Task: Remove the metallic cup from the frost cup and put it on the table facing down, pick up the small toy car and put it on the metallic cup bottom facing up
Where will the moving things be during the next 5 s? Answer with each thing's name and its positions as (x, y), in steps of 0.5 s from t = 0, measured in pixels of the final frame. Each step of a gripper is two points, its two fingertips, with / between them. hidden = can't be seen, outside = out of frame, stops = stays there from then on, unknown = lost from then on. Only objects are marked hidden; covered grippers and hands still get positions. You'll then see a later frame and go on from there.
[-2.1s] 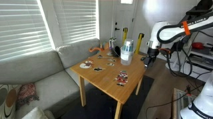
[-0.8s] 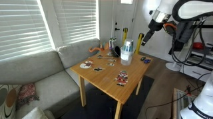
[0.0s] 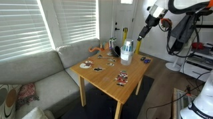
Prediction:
metallic cup with blue label: (128, 47) (128, 47) (128, 47) (128, 47) (127, 46) (127, 41) (127, 40) (126, 38) (127, 39) (131, 38) (136, 47)
frosted plastic cup: (126, 56) (126, 56) (126, 56) (126, 56) (126, 55) (125, 52) (125, 51) (121, 53) stops
gripper: (142, 38)/(139, 41) (136, 38)/(133, 42) (132, 39)/(129, 43) (131, 41)/(128, 44) (130, 40)/(127, 43) (130, 36)/(127, 38) (130, 35)/(127, 37) (130, 32)/(126, 34) (131, 34)/(126, 36) (135, 28)/(130, 30) (139, 39)/(138, 42)

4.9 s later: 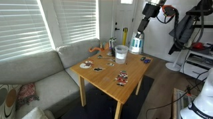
metallic cup with blue label: (137, 43) (135, 56) (133, 63) stops
gripper: (139, 35)/(137, 38) (137, 48)/(136, 52) (135, 55)/(134, 59) (136, 56)/(134, 60) (145, 45)/(140, 48) (156, 47)/(150, 50) (156, 53)/(150, 56) (153, 57)/(147, 59) (151, 58)/(146, 61) stops

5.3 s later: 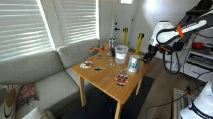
small blue toy car: (147, 61) (147, 59) (146, 51) (146, 44) (142, 49) (139, 53) (138, 55) (136, 55) stops
gripper: (150, 60)/(145, 63) (149, 60)/(145, 62) (150, 50)/(146, 53) (148, 43)/(146, 46) (142, 48)/(141, 52) (140, 52)/(140, 55) (139, 53)/(138, 56) (137, 53)/(137, 57) stops

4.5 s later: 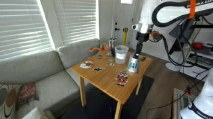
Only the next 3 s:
gripper: (137, 54)/(136, 58) (137, 54)/(137, 58) (137, 54)/(137, 58) (137, 53)/(137, 58) (137, 53)/(137, 57) (136, 47)/(135, 52) (140, 35)/(136, 38)

